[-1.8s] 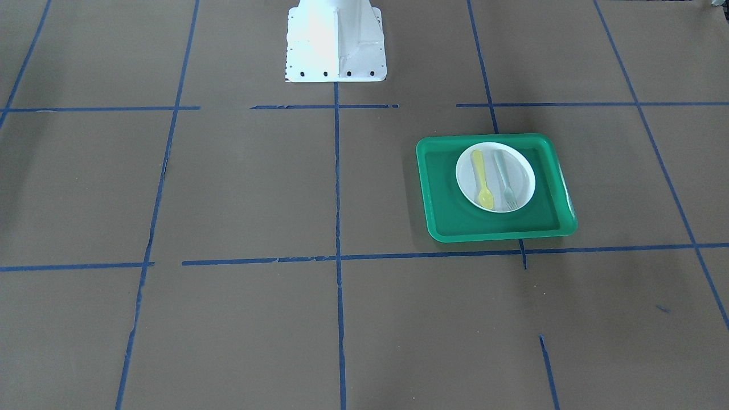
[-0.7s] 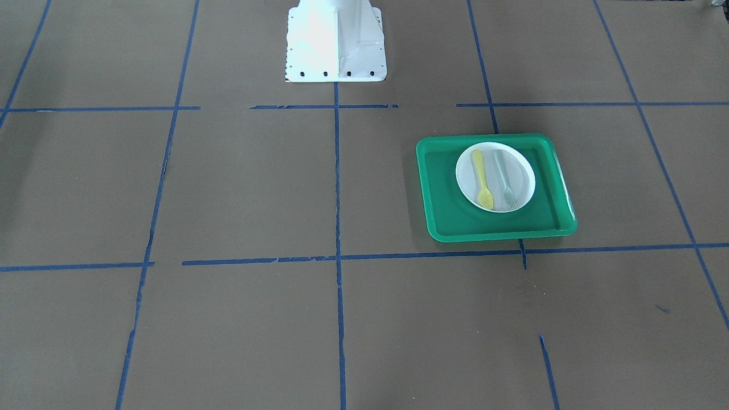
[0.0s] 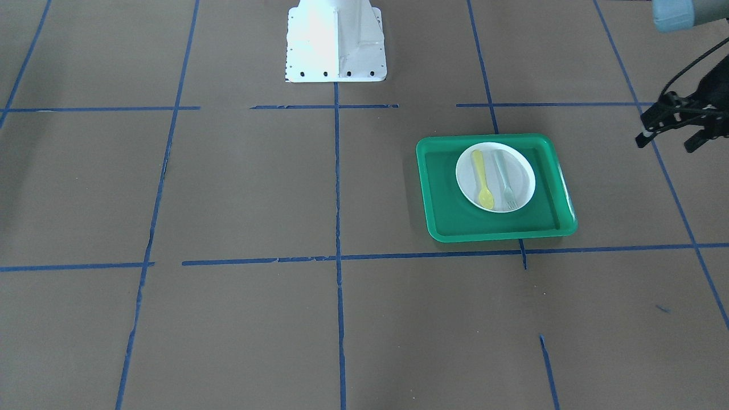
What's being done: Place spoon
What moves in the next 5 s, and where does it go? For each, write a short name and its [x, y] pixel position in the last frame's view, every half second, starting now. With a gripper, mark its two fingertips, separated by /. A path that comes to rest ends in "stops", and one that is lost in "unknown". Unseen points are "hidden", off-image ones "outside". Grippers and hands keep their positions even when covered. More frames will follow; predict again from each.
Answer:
yellow spoon: [483, 181] [483, 181] [483, 181] [483, 181] [483, 181] [483, 181] [483, 181] [482, 180] [481, 180] [481, 173] [481, 165]
robot's left gripper: [654, 154]/[608, 150] [551, 166]/[508, 165] [514, 184]/[476, 184] [501, 185]/[469, 186] [496, 186]/[467, 186] [492, 185]/[465, 185] [489, 185]/[465, 185] [483, 185]/[468, 184] [480, 182]/[473, 182] [486, 167]/[479, 167] [473, 166]/[465, 166]

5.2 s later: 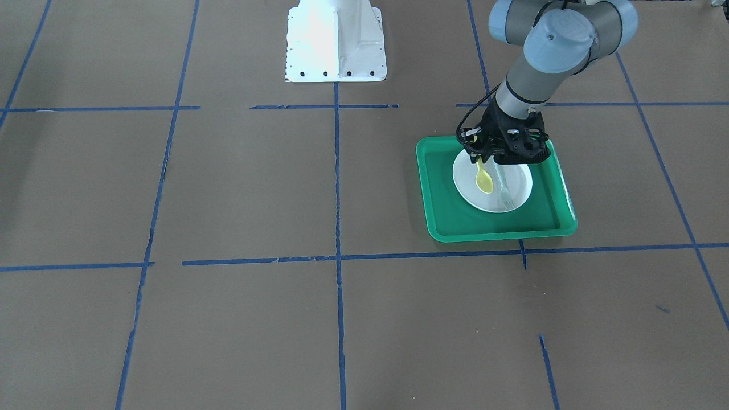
yellow spoon: [481, 163] [446, 174] [443, 179] stops
robot's left gripper: [457, 170]/[450, 170] [440, 179]/[433, 180] [442, 182]/[435, 182] [442, 182]/[435, 182] [454, 180]/[429, 181] [462, 177]/[424, 177] [487, 166]/[445, 167] [583, 166]/[531, 166] outside/[672, 172] outside outside

